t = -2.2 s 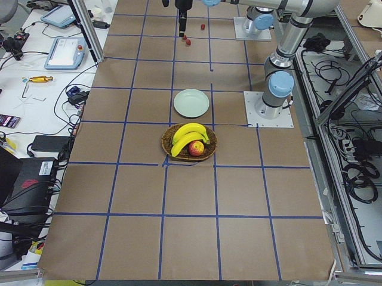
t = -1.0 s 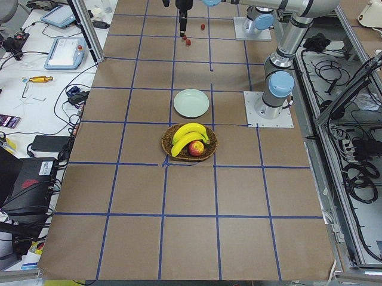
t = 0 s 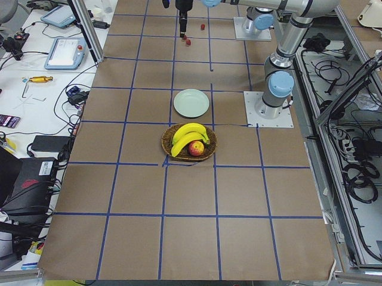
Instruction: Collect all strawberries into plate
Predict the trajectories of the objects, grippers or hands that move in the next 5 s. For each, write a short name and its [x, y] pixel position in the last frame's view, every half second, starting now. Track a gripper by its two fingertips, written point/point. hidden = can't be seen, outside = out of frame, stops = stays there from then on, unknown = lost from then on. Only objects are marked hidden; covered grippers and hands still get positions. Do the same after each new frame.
red strawberry: [203, 27] [203, 27] [203, 27] [203, 27] [203, 27] [203, 28] [195, 31] [187, 34] [186, 48] [185, 60] [185, 61]
robot's right gripper: outside [182, 13]/[181, 5] [189, 18]/[188, 10] [197, 24]/[196, 16] [203, 31]/[201, 23] [203, 31]/[202, 26] [194, 28]/[194, 25] [187, 37]/[187, 34] [183, 53]/[185, 50] [184, 64]/[185, 61] [182, 64]/[185, 57]

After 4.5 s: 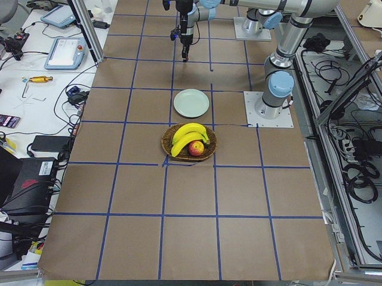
red strawberry: hidden hidden hidden [184, 38] [184, 38] [184, 38] [186, 44] [188, 50] [190, 56] [193, 62] [195, 69]
robot's right gripper: [184, 63]/[185, 60] [183, 64]/[185, 58] [181, 48]/[183, 40] [183, 38]/[185, 30] [183, 39]/[185, 33] [184, 40]/[185, 36] [181, 38]/[182, 35] [181, 45]/[182, 43] [195, 65]/[195, 62] [196, 70]/[196, 66] [189, 57]/[190, 48]

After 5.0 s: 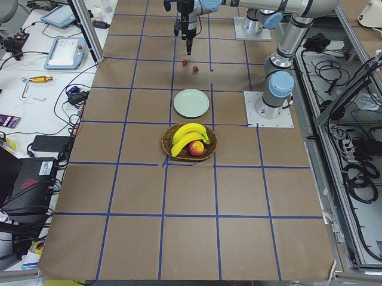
red strawberry: hidden hidden hidden [188, 42] [183, 46] [180, 52] [183, 67] [184, 74] stops
robot's right gripper: [189, 56]/[190, 47] [185, 43]/[187, 34] [186, 45]/[188, 37] [188, 46]/[189, 40] [182, 46]/[184, 43] [179, 57]/[180, 55] [181, 73]/[182, 70] [183, 76]/[185, 72] [183, 54]/[184, 46] [180, 12]/[182, 5] outside

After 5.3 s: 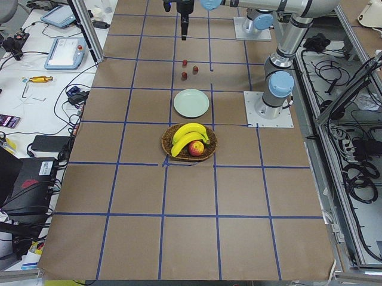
red strawberry: [184, 76] [184, 76] [184, 76] [184, 76] [184, 76] [184, 76] [187, 80] [190, 87] [192, 93] [193, 97] [193, 97]
robot's left gripper: [184, 41]/[184, 30] [183, 48]/[183, 37] [179, 62]/[178, 51] [179, 71]/[178, 61] [182, 81]/[181, 72] [183, 80]/[183, 75] [183, 79]/[183, 75] [188, 88]/[188, 84] [193, 97]/[194, 93] [188, 83]/[188, 74] [191, 73]/[191, 64]

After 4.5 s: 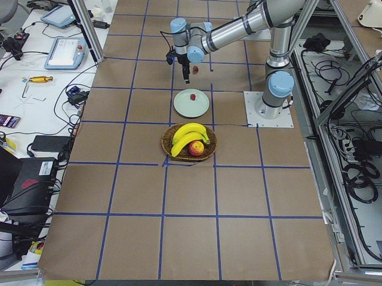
red strawberry: [195, 69] [195, 69] [195, 70] [193, 75] [189, 84] [185, 94] [181, 103] [180, 107] stops
robot's left gripper: [188, 84]/[188, 76] [191, 73]/[190, 64] [194, 74]/[194, 68] [193, 73]/[193, 70] [188, 88]/[188, 85] [188, 96]/[189, 91] [187, 90]/[188, 81] [183, 71]/[182, 61] [185, 67]/[183, 58] [185, 68]/[183, 61] [185, 66]/[184, 62]

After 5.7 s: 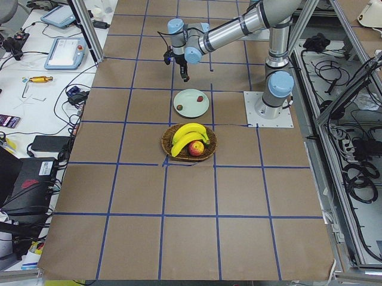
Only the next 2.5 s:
red strawberry: [186, 79] [189, 89] [191, 97] stops
robot's left gripper: [186, 82]/[186, 78] [191, 96]/[192, 91] [180, 85]/[181, 75] [168, 51]/[169, 39] [170, 41]/[171, 29] [172, 43]/[173, 32]

